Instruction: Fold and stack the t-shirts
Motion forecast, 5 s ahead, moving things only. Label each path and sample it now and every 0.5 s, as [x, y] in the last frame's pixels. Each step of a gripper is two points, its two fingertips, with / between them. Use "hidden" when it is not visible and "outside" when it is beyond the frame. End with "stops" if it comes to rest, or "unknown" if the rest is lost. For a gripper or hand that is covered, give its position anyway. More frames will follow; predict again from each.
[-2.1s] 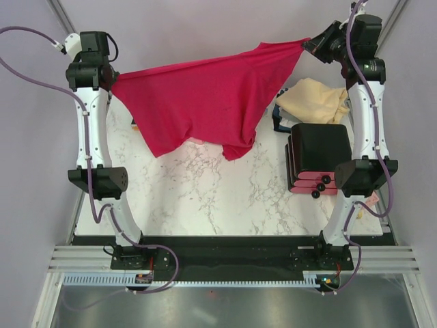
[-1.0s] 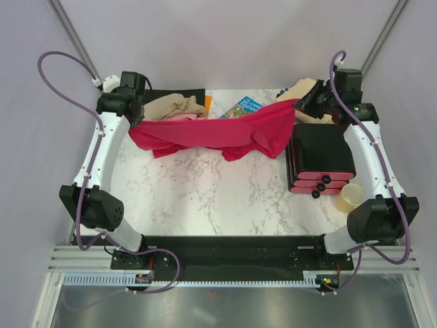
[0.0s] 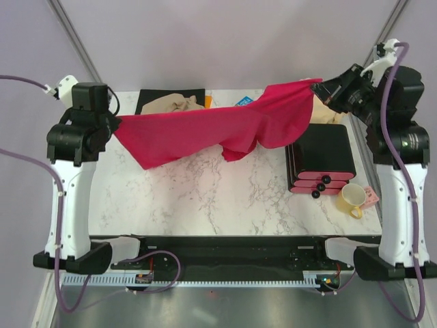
red t-shirt: [222, 126] [202, 142] [209, 124] [211, 132] [214, 140] [215, 148] [212, 156] [210, 165] [209, 174] stops
robot's left gripper: [106, 121]/[106, 121] [76, 113]/[76, 113] [117, 80]/[117, 80] [108, 68]/[108, 68] [120, 116]/[120, 116] [124, 172]/[124, 172] [121, 180]/[121, 180] [122, 183]/[123, 182] [120, 188]/[125, 185] [125, 179]/[131, 175] [126, 171]/[133, 167]
robot's right gripper: [314, 85]/[314, 85] [322, 75]/[322, 75] [303, 53]/[303, 53] [310, 40]/[310, 40] [304, 101]/[304, 101] [305, 159]/[305, 159] [297, 180]/[297, 180] [293, 187]/[293, 187] [293, 194]/[299, 197] [270, 178]/[277, 181] [259, 176]/[266, 178]

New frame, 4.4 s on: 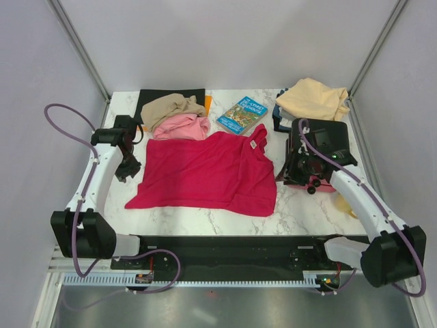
robot's left gripper: [124, 180]/[130, 176] [126, 171]/[132, 167] [131, 168]/[138, 165] [131, 164]/[138, 161] [133, 164]/[140, 161] [134, 167]/[140, 164] [134, 168]/[140, 165] [136, 169]/[142, 166] [138, 162]/[144, 159] [139, 161]/[145, 158] [145, 169]/[149, 167]
robot's right gripper: [276, 180]/[282, 182] [259, 177]/[266, 179] [240, 177]/[247, 178] [235, 184]/[242, 183] [238, 197]/[246, 195] [234, 200]/[242, 198] [235, 197]/[237, 196] [240, 193]/[240, 193] [241, 223]/[241, 223] [226, 233]/[235, 230] [247, 191]/[248, 191]

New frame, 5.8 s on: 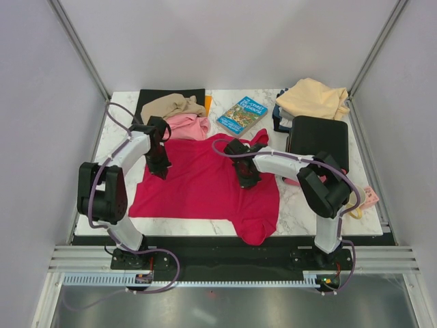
red t-shirt: [209, 182] [211, 187] [210, 195] [208, 197] stops
robot's left gripper: [164, 178]/[164, 178] [174, 193]/[174, 193] [172, 212]/[172, 212] [175, 175]/[177, 174] [174, 171]/[177, 170] [172, 180]/[175, 180] [172, 181]/[174, 180] [172, 183]/[174, 182] [171, 184]/[174, 183] [172, 184]/[174, 183] [173, 178]/[175, 177]
robot's right gripper: [248, 188]/[248, 188] [254, 200]/[254, 200] [261, 212]/[261, 212] [242, 143]/[247, 142] [253, 148]/[265, 147] [255, 139]/[266, 138] [263, 141]/[274, 140] [261, 148]/[271, 146] [265, 154]/[265, 154] [255, 143]/[255, 143] [254, 187]/[254, 187]

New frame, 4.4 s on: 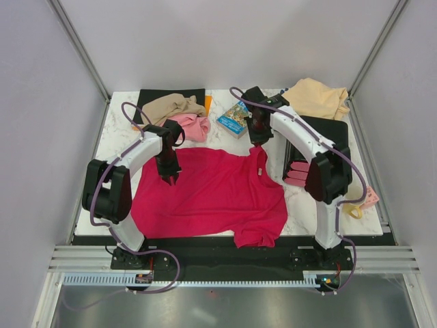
robot's left gripper: [172, 184]/[174, 183] [173, 179]/[175, 178] stops
robot's right gripper: [257, 146]/[257, 146] [254, 176]/[254, 176] [249, 209]/[252, 207] [254, 171]/[261, 169] [257, 179]/[264, 177] [260, 186]/[263, 185] [259, 170]/[259, 170] [246, 132]/[246, 132] [241, 180]/[241, 180] [249, 185]/[256, 182] [242, 165]/[251, 161]

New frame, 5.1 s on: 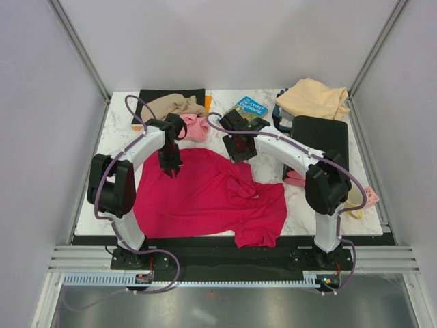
robot's left gripper: [173, 177]/[175, 176] [173, 177]/[175, 176] [173, 177]/[175, 176] [173, 177]/[175, 176] [173, 176]/[175, 176] [174, 172]/[177, 172] [175, 172]/[177, 172] [174, 172]/[176, 172] [176, 166]/[178, 166] [158, 152]/[162, 150] [155, 152]/[158, 150]
robot's right gripper: [236, 162]/[246, 159] [232, 162]/[241, 158] [232, 165]/[241, 162] [236, 170]/[242, 167] [239, 168]/[239, 168] [239, 168]/[241, 167] [239, 166]/[239, 166] [238, 164]/[238, 164] [238, 158]/[238, 158] [249, 131]/[249, 131] [254, 118]/[254, 118]

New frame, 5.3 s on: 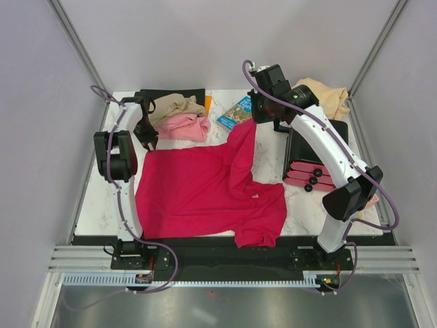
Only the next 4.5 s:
red t-shirt: [208, 192] [209, 192] [209, 193] [210, 193] [209, 192] [209, 192] [209, 192] [209, 191] [208, 190] [205, 177]
robot's left gripper: [150, 151]/[154, 149] [146, 168]/[150, 166] [143, 157]/[148, 154] [142, 161]/[148, 159] [144, 163]/[150, 161] [146, 156]/[151, 154] [149, 156]/[155, 153] [156, 152]/[156, 152] [154, 149]/[154, 149] [133, 117]/[133, 117]
robot's right gripper: [255, 119]/[255, 119] [259, 120]/[259, 120] [263, 123]/[263, 123] [265, 123]/[265, 123] [266, 125]/[266, 125] [265, 126]/[265, 126] [264, 127]/[264, 127] [264, 128]/[264, 128] [265, 128]/[265, 128] [273, 113]/[273, 113]

